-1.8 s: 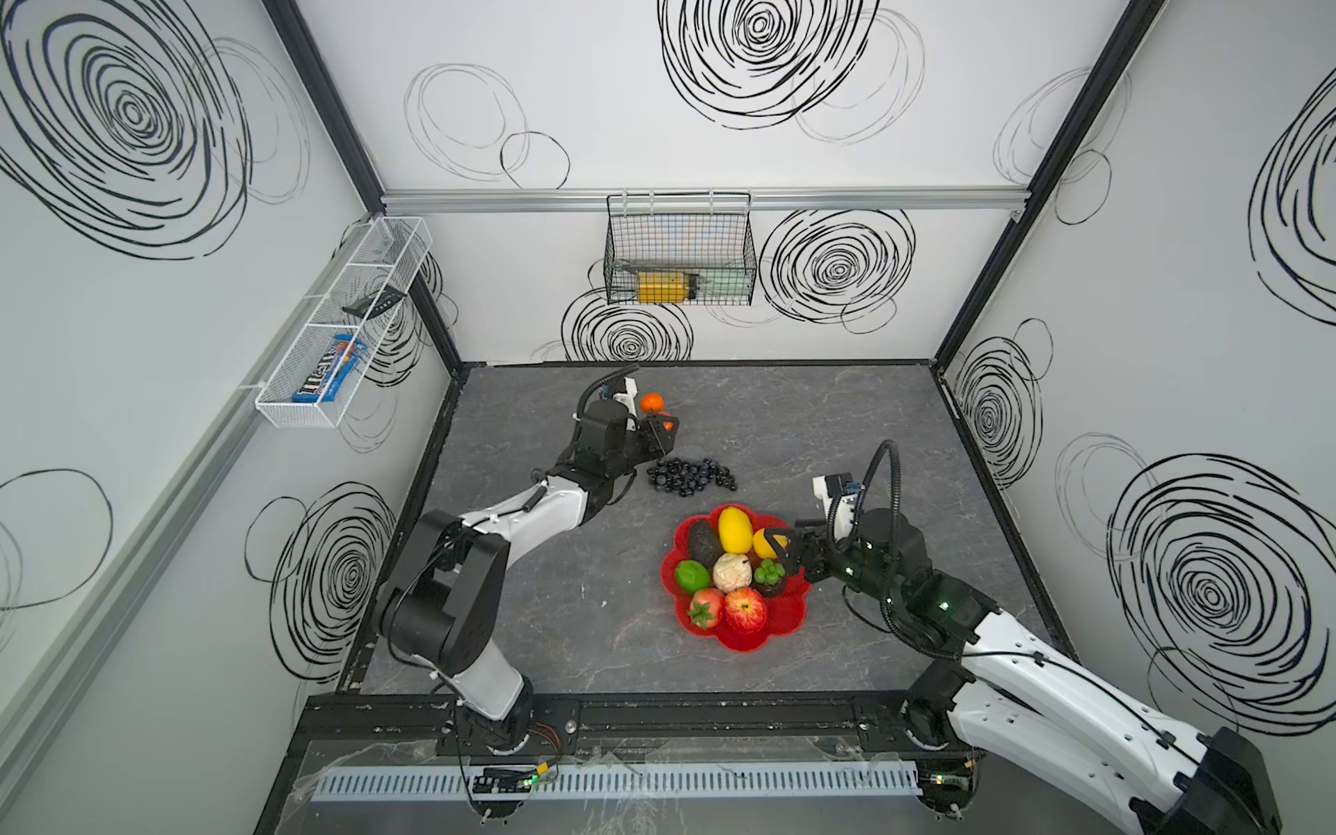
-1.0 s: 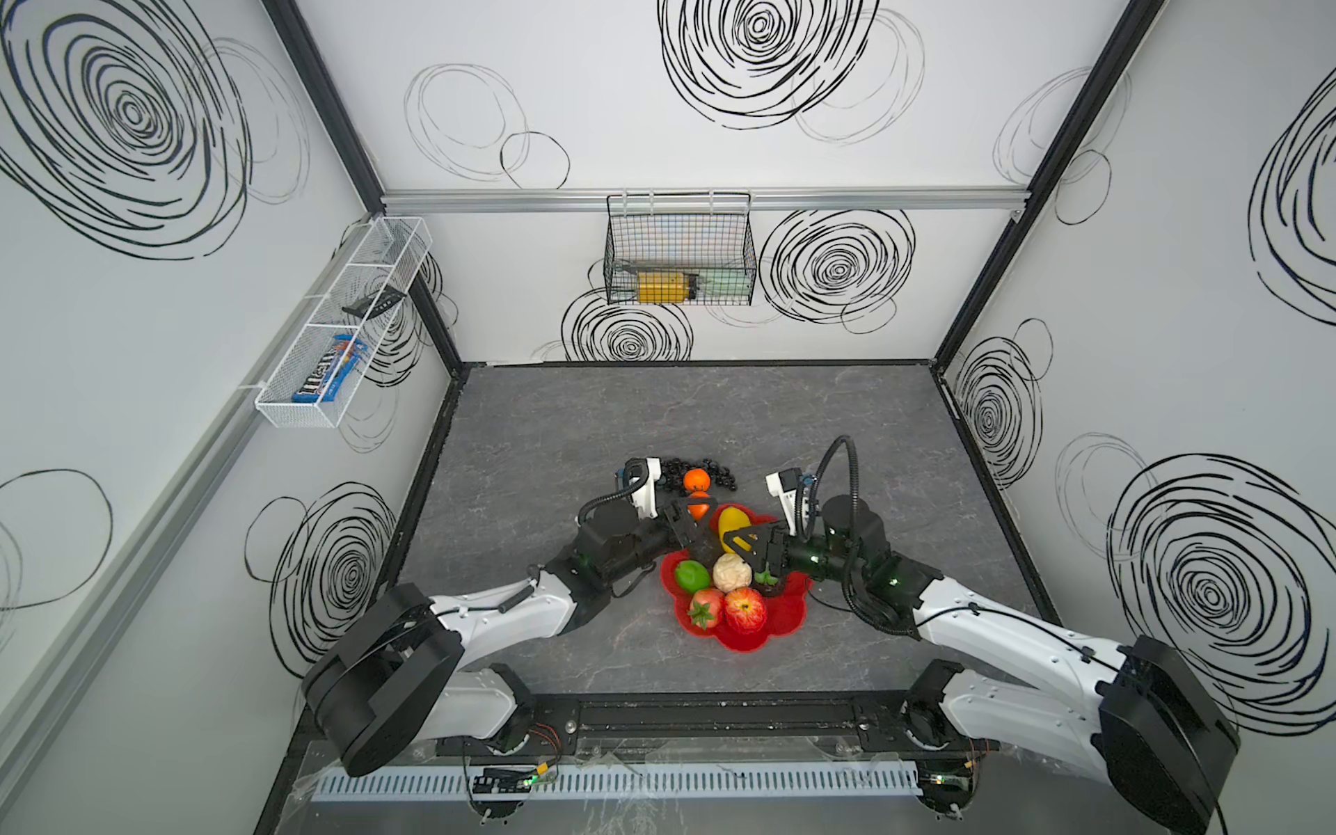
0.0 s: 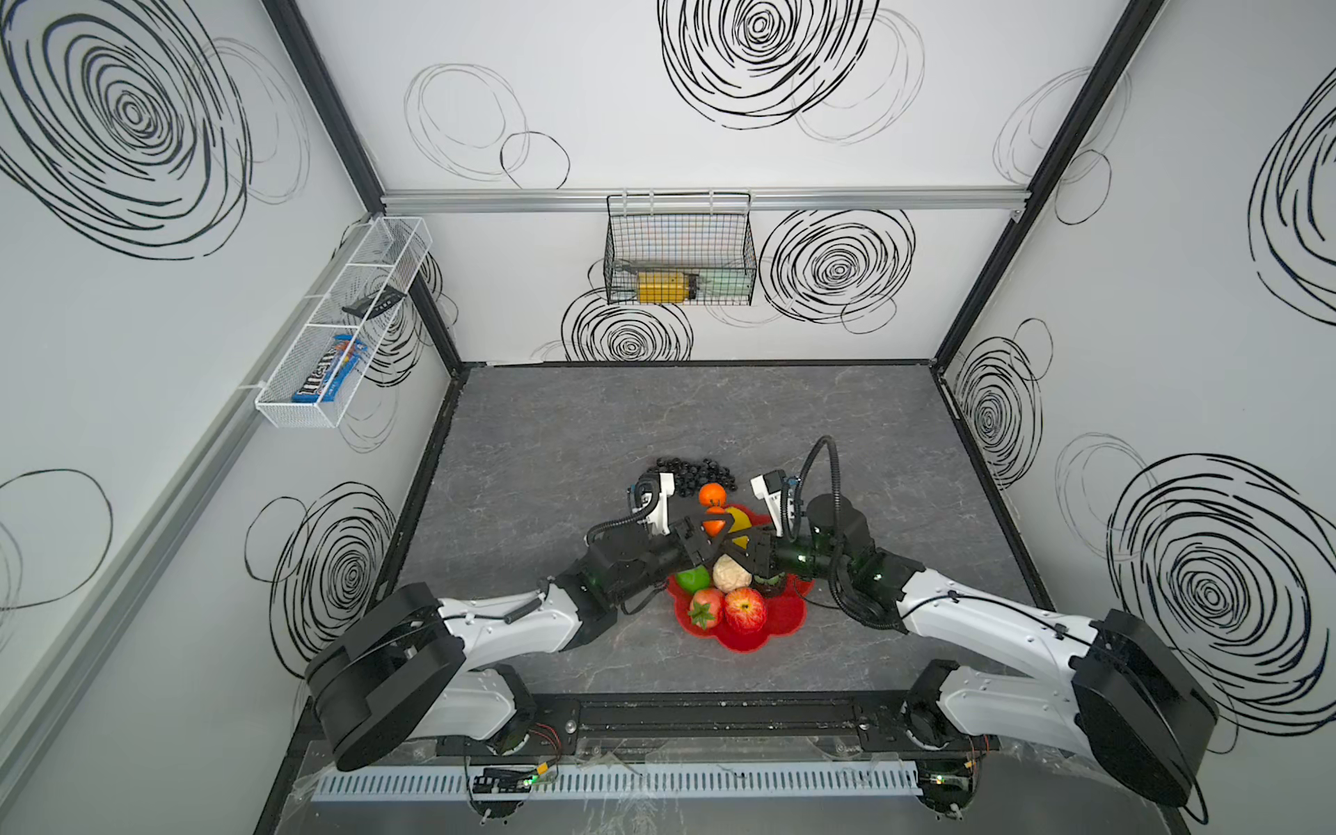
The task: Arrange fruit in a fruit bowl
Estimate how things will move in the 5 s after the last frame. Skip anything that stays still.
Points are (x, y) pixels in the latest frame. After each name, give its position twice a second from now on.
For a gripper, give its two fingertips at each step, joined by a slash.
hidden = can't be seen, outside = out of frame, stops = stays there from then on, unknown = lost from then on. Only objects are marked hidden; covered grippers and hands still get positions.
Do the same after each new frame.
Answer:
pair of small oranges: (714, 509) (715, 509) (723, 500) hidden hidden hidden hidden hidden hidden (788, 595) (789, 595)
left gripper: (731, 516)/(722, 539) (733, 520)/(724, 541) (711, 517)/(710, 547) (657, 513)/(663, 557) (630, 511)/(628, 559) (624, 509)/(624, 557) (624, 507)/(622, 557) (626, 507)/(624, 554) (629, 503)/(627, 548) (653, 487)/(651, 526) (700, 469)/(696, 498)
right gripper: (720, 536)/(747, 568) (723, 536)/(747, 565) (731, 534)/(748, 554) (748, 549)/(760, 569) (762, 574)/(772, 593) (758, 582)/(768, 599) (751, 587)/(762, 603) (763, 576)/(771, 599) (787, 558)/(792, 590) (797, 531)/(803, 568) (791, 508)/(803, 544)

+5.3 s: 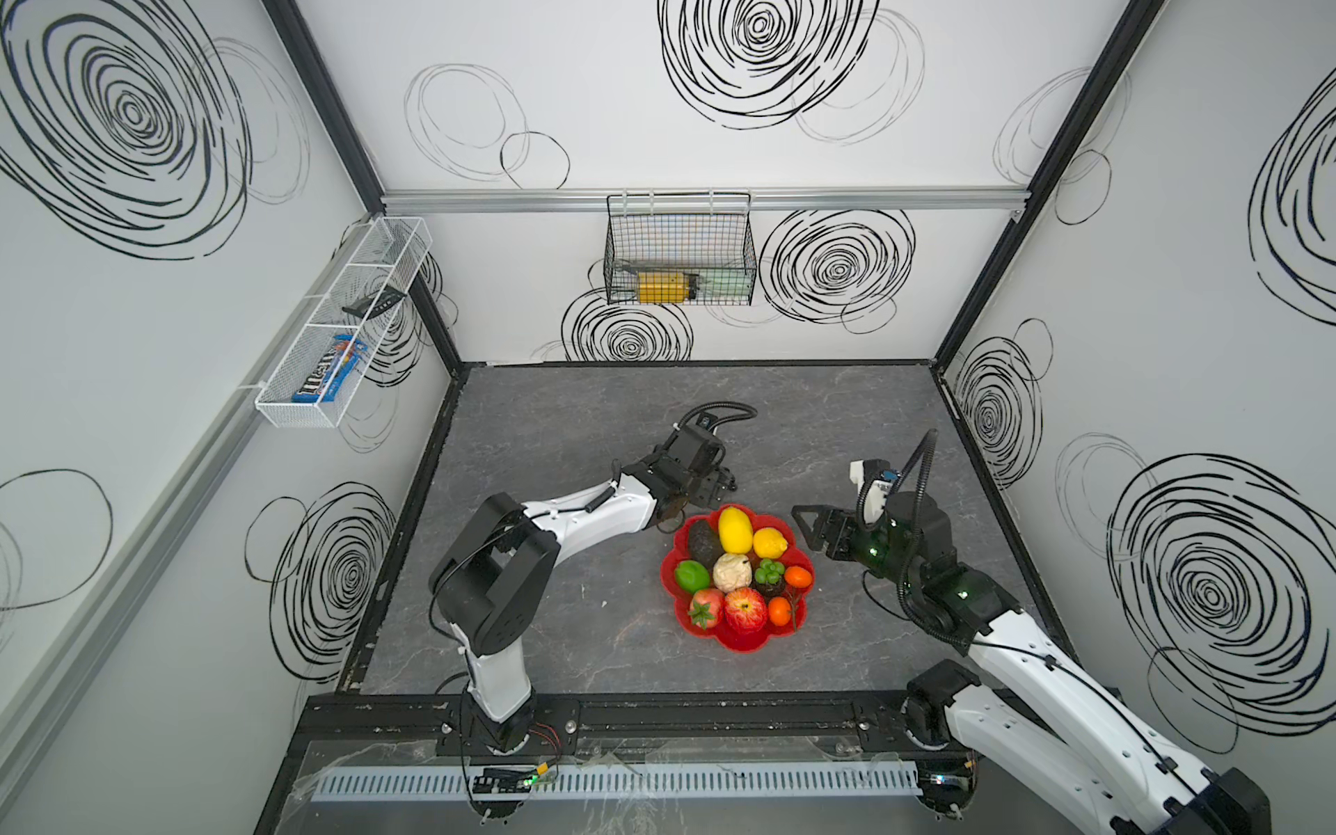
left gripper: (720, 474)/(712, 497) (718, 472)/(708, 495) (692, 463)/(679, 486) (672, 455)/(663, 478) (666, 438)/(665, 468) (674, 441)/(673, 471) (681, 439)/(676, 468) (680, 437)/(676, 463) (676, 435)/(675, 458) stops
right gripper: (793, 509)/(806, 545) (789, 514)/(804, 547) (786, 512)/(799, 545) (773, 487)/(791, 515) (752, 467)/(769, 489) (751, 477)/(769, 498) (755, 495)/(774, 516) (756, 498)/(775, 520) (757, 497)/(776, 520) (756, 493)/(775, 516) (745, 479)/(764, 498)

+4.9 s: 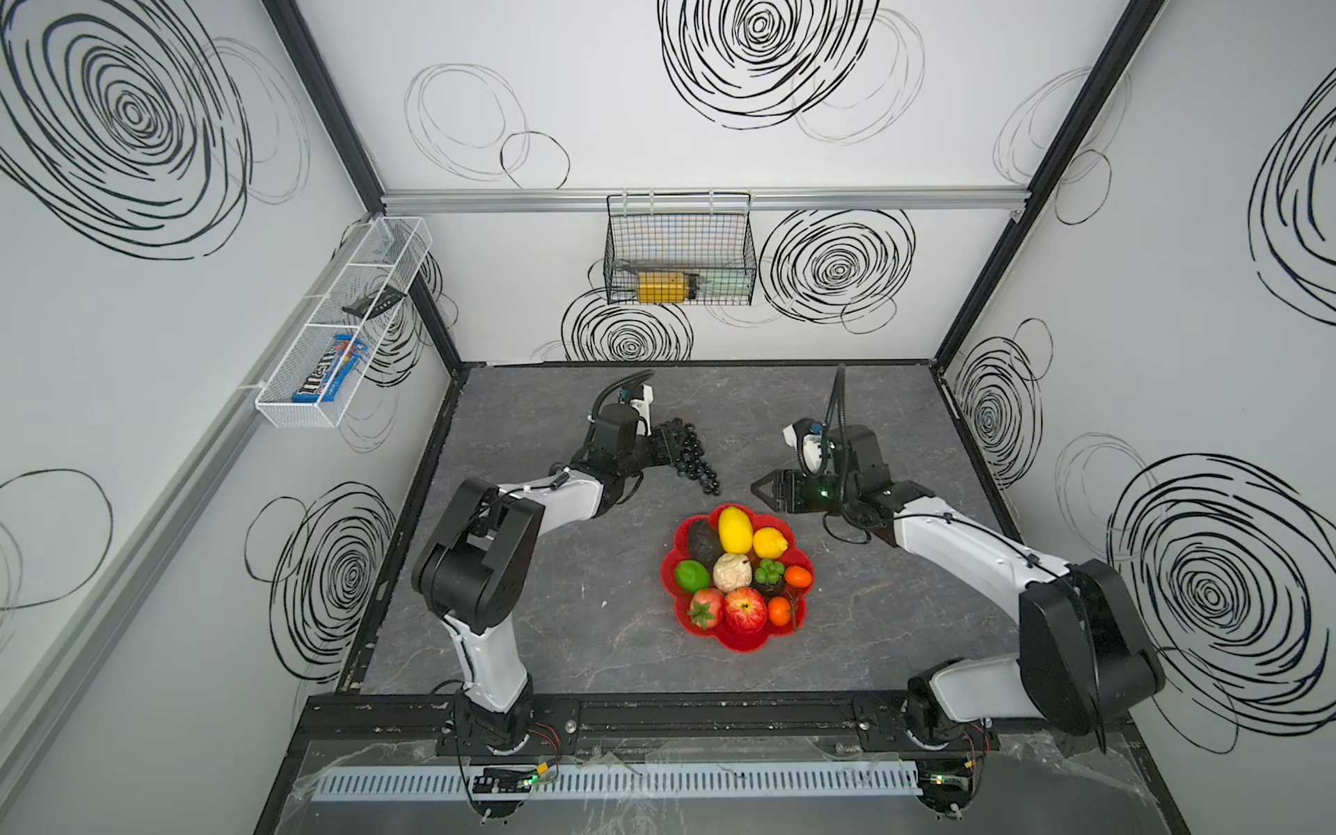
bunch of dark grapes: (691, 455) (689, 453) (689, 453) (691, 455) (687, 451) (683, 447) (714, 436) (705, 499) (698, 558) (699, 582) (697, 583)
left gripper: (678, 426)/(678, 449) (678, 428)/(678, 449) (678, 428)/(678, 449) (678, 428)/(678, 449) (665, 439)/(663, 468) (649, 453)/(643, 493) (614, 501)/(614, 549) stops
right gripper: (751, 486)/(770, 507) (718, 449)/(737, 463) (703, 438)/(721, 455) (699, 436)/(713, 450) (696, 423)/(707, 437) (691, 407)/(701, 422) (708, 390)/(716, 407) (706, 458)/(715, 473) (703, 519)/(713, 534) (693, 538)/(703, 552) (686, 537)/(697, 549)

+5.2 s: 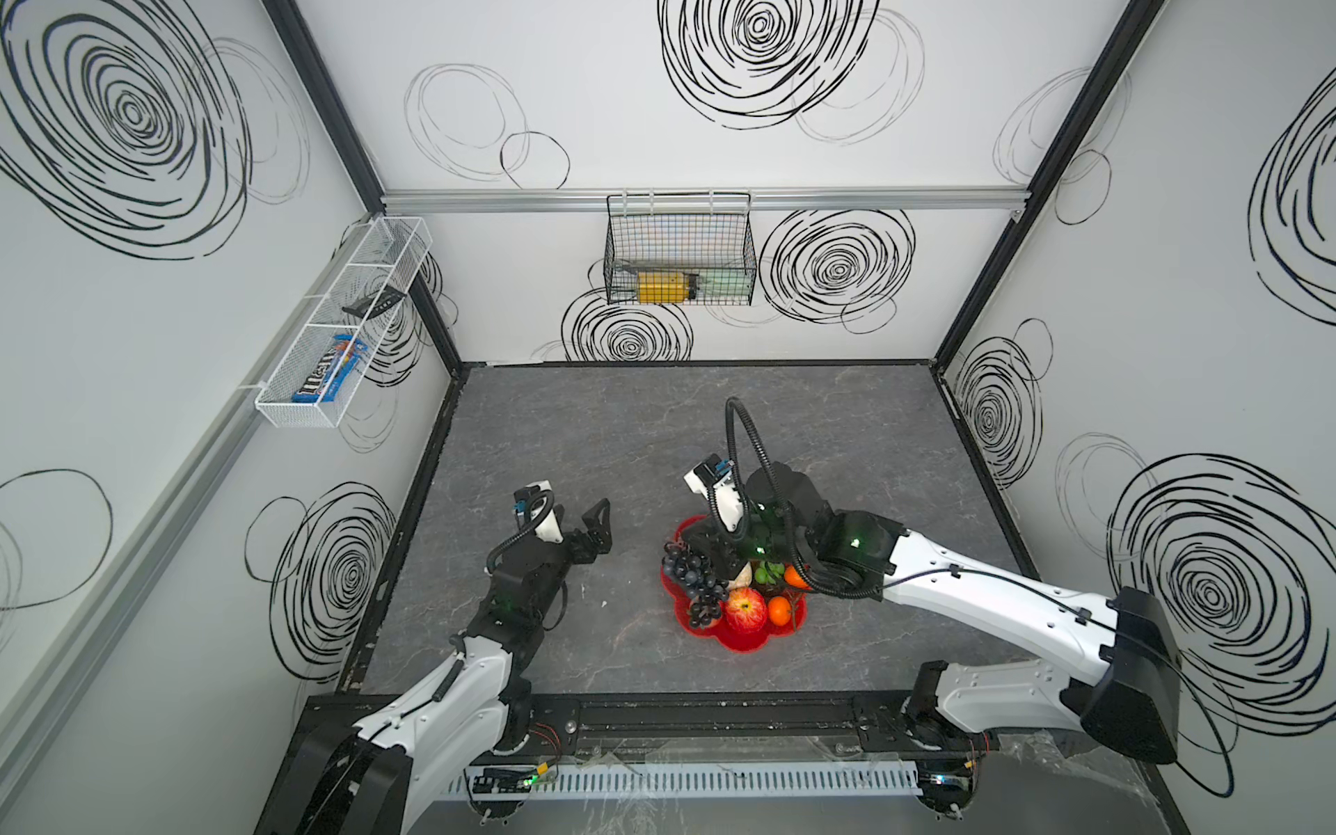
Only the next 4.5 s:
bunch of dark grapes: (695, 580) (707, 567) (715, 559) (718, 557) stops
left gripper: (605, 499)/(609, 547) (605, 499)/(609, 547) (606, 499)/(609, 547) (607, 499)/(609, 547) (607, 499)/(609, 547) (609, 501)/(612, 547) (603, 489)/(610, 536) (584, 472)/(603, 520) (547, 468)/(570, 505) (537, 453)/(560, 497)
right gripper: (685, 534)/(695, 547) (724, 525)/(734, 543) (752, 529)/(764, 550) (762, 553)/(779, 572) (770, 572)/(785, 593) (758, 576)/(777, 593) (794, 512)/(806, 542) (848, 445)/(845, 484) (885, 453)/(871, 482) (862, 476)/(854, 507)

